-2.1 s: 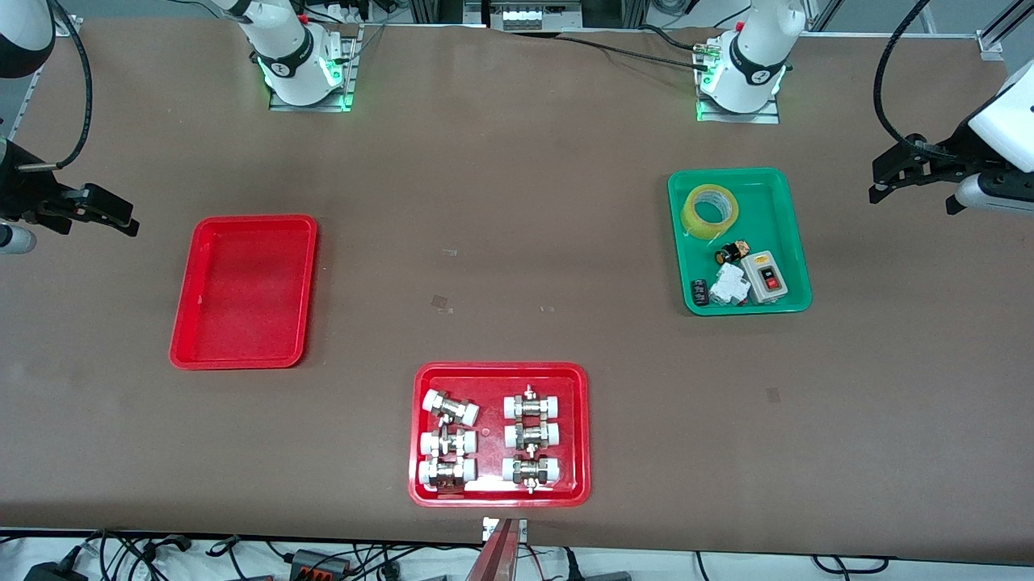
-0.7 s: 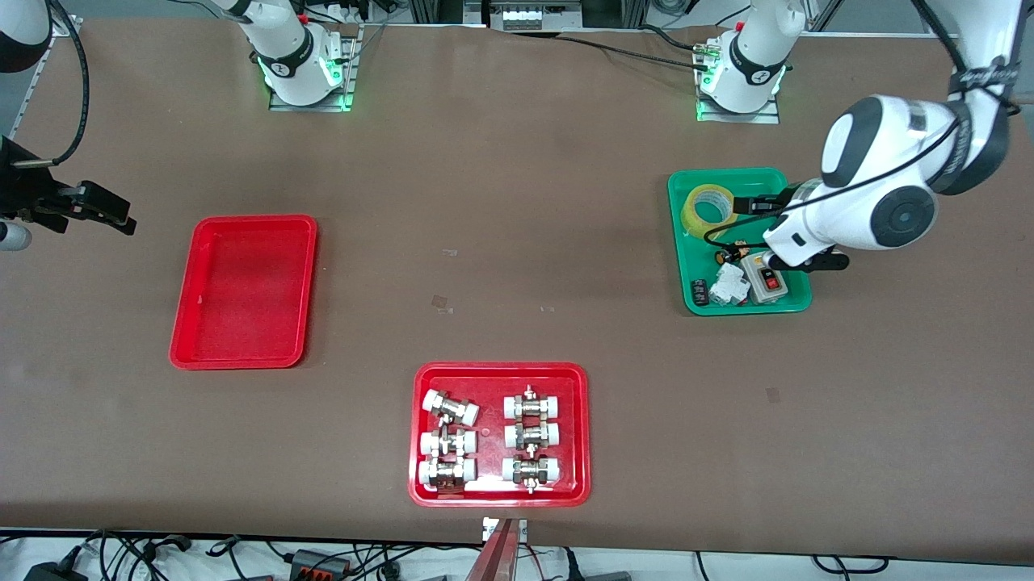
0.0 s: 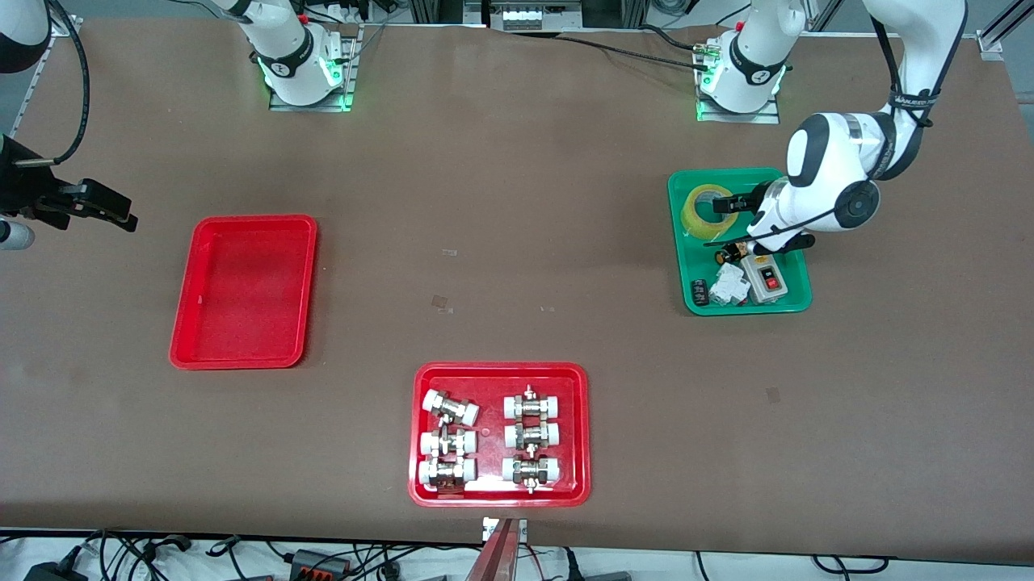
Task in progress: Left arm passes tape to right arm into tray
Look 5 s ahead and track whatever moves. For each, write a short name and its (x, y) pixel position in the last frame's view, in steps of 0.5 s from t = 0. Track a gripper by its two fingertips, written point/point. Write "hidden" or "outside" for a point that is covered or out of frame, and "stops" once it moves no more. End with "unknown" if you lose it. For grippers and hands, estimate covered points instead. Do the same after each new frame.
yellow tape roll: (709, 211) (709, 211) (694, 195) (679, 178) (664, 161) (541, 134) (502, 165) (507, 168) stops
robot's left gripper: (717, 204)/(755, 197) (717, 204)/(744, 198) (725, 205)/(733, 204) (736, 208)/(746, 207) (682, 159)/(692, 159) (564, 136)/(574, 139) (525, 160)/(535, 160) stops
robot's right gripper: (69, 224)/(131, 226) (69, 224)/(132, 226) (69, 224)/(132, 226) (70, 224)/(132, 226) (70, 224)/(132, 226) (96, 220)/(154, 220) (222, 236)/(275, 221) (346, 219)/(389, 196) (443, 203)/(489, 185) (470, 183)/(519, 167) (467, 171)/(518, 153)

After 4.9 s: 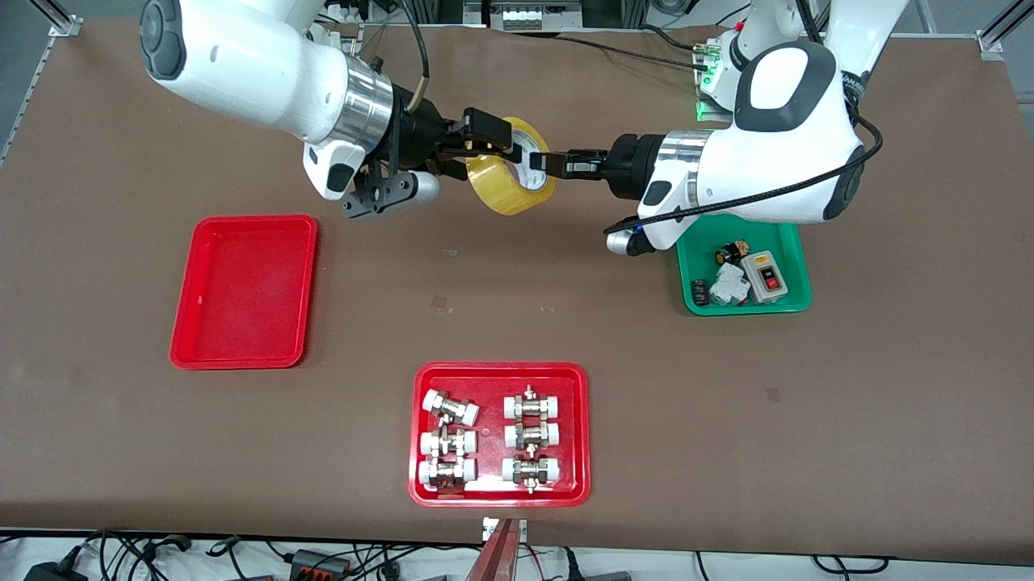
yellow tape roll: (511, 166) (511, 166) (511, 166) (498, 185) (486, 205) (452, 233) (304, 304) (249, 298) (248, 291) (248, 285) (246, 283)
robot's left gripper: (530, 161)/(540, 160) (531, 161)/(540, 161) (531, 161)/(540, 161) (531, 160)/(540, 160) (533, 160)/(556, 159) (619, 187)/(663, 187) (751, 227)/(804, 236) (807, 186)/(873, 195) (800, 178)/(867, 186) (859, 197)/(929, 199) (872, 198)/(942, 198)
robot's right gripper: (467, 173)/(518, 156) (466, 170)/(517, 151) (473, 169)/(515, 154) (481, 167)/(511, 157) (479, 174)/(508, 165) (431, 235)/(458, 230) (268, 308)/(283, 307) (232, 295)/(239, 296) (225, 282)/(232, 281) (236, 283)/(243, 283) (228, 290)/(246, 285)

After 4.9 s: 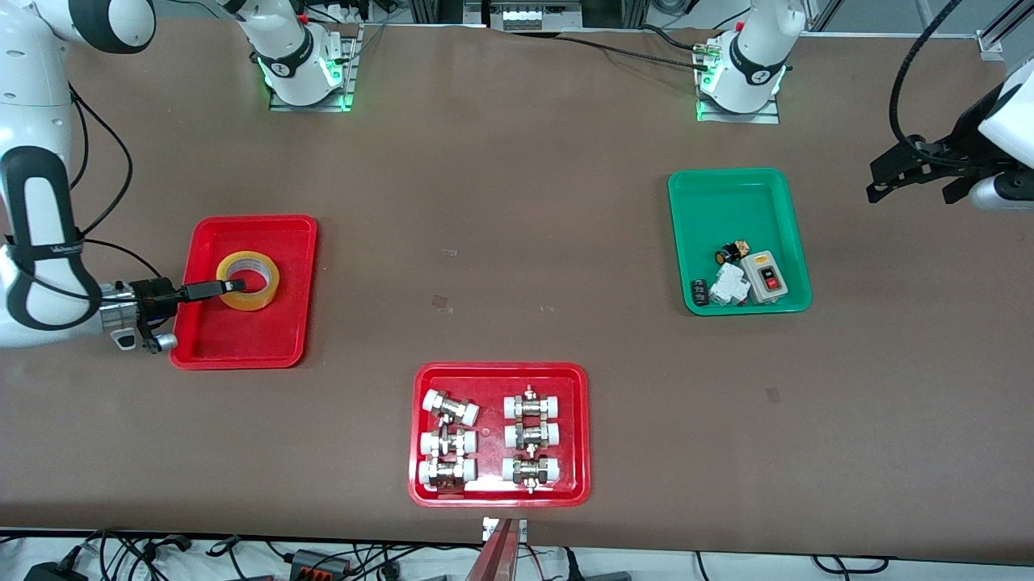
robot's right gripper: (230, 286)/(244, 283) (172, 296)/(205, 287) (92, 283)/(146, 280) (33, 267)/(98, 268) (51, 294)/(117, 297) (42, 278)/(109, 282) (74, 238)/(136, 242) (73, 235)/(135, 238) (72, 234)/(134, 237) (74, 233)/(136, 237) (78, 227)/(139, 230)

